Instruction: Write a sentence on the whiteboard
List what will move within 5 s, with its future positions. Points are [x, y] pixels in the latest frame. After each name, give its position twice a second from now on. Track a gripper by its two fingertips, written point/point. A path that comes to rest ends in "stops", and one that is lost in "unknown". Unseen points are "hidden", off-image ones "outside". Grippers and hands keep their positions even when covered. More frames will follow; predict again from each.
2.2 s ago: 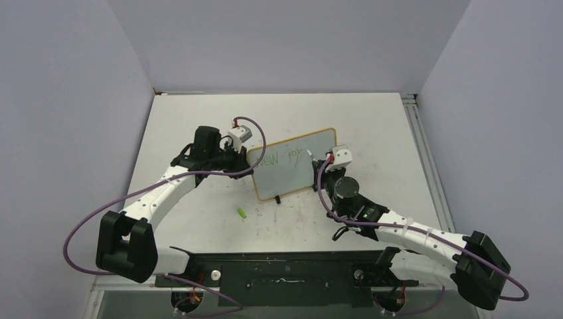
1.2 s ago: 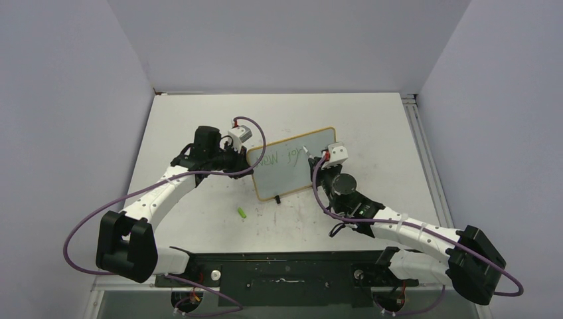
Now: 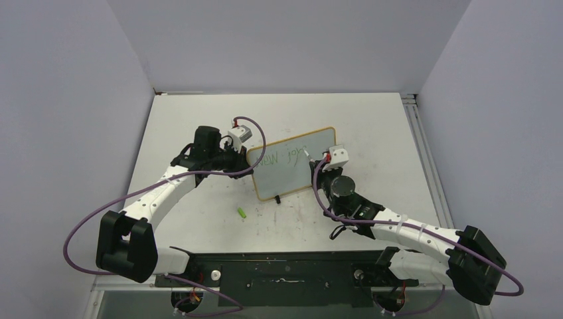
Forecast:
white marker pen: [311, 161] [312, 162] [311, 165] [313, 165] [323, 157] [323, 157] [322, 158] [321, 161] [320, 165] [320, 162] [321, 157]
robot's right gripper: [312, 161]/[316, 160] [313, 162]/[317, 161] [310, 166]/[314, 165] [310, 168]/[314, 167] [323, 157]/[327, 156] [324, 156]/[328, 155] [321, 158]/[325, 157] [321, 159]/[325, 158] [320, 165]/[324, 164] [320, 160]/[324, 159] [319, 157]/[323, 156]

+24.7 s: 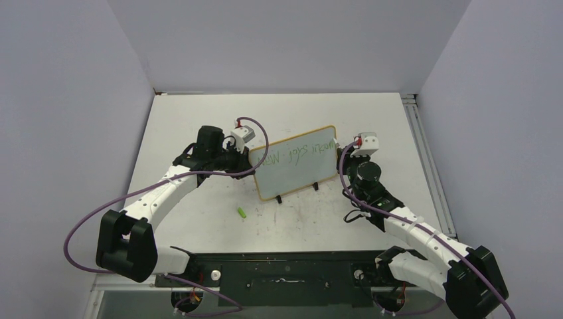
white marker pen: [340, 150] [340, 158] [342, 158] [336, 166] [334, 168] [333, 171] [334, 173] [333, 170] [332, 166] [334, 166] [337, 167]
robot's right gripper: [340, 148]/[344, 148] [341, 157]/[344, 157] [343, 157]/[347, 157] [334, 167]/[338, 166] [333, 168]/[337, 168] [332, 169]/[336, 168] [333, 174]/[337, 174] [333, 168]/[337, 167] [330, 165]/[334, 165] [334, 164]/[338, 164] [337, 165]/[340, 165]

